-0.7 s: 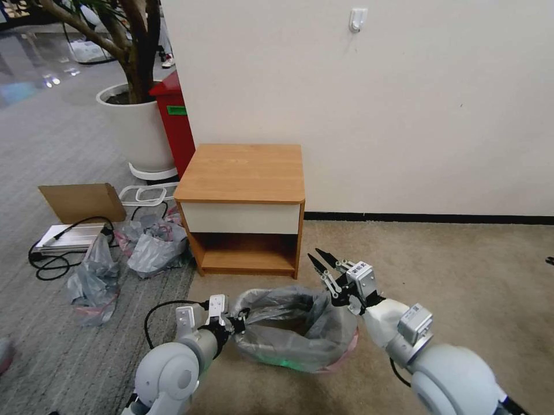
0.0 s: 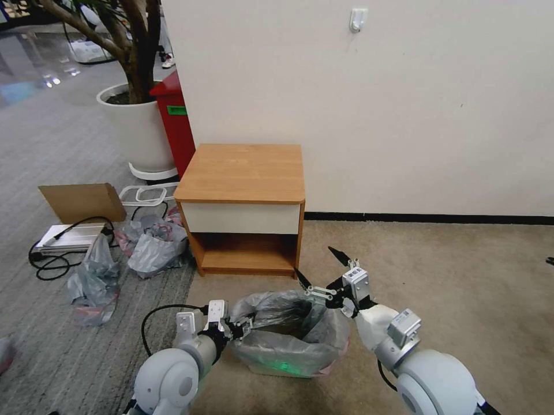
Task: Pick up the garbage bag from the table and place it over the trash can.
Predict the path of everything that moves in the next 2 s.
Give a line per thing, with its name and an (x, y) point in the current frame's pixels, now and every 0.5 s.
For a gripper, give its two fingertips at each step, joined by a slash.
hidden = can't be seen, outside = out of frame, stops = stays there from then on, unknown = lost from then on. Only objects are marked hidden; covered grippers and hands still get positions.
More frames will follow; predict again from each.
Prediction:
robot's left gripper: (237, 314)/(255, 313) (223, 315)/(256, 312) (193, 279)/(229, 283) (182, 271)/(220, 277) (180, 270)/(218, 275)
robot's right gripper: (330, 249)/(297, 270) (331, 249)/(296, 270) (355, 261)/(316, 268) (392, 281)/(351, 280) (392, 280)/(351, 279)

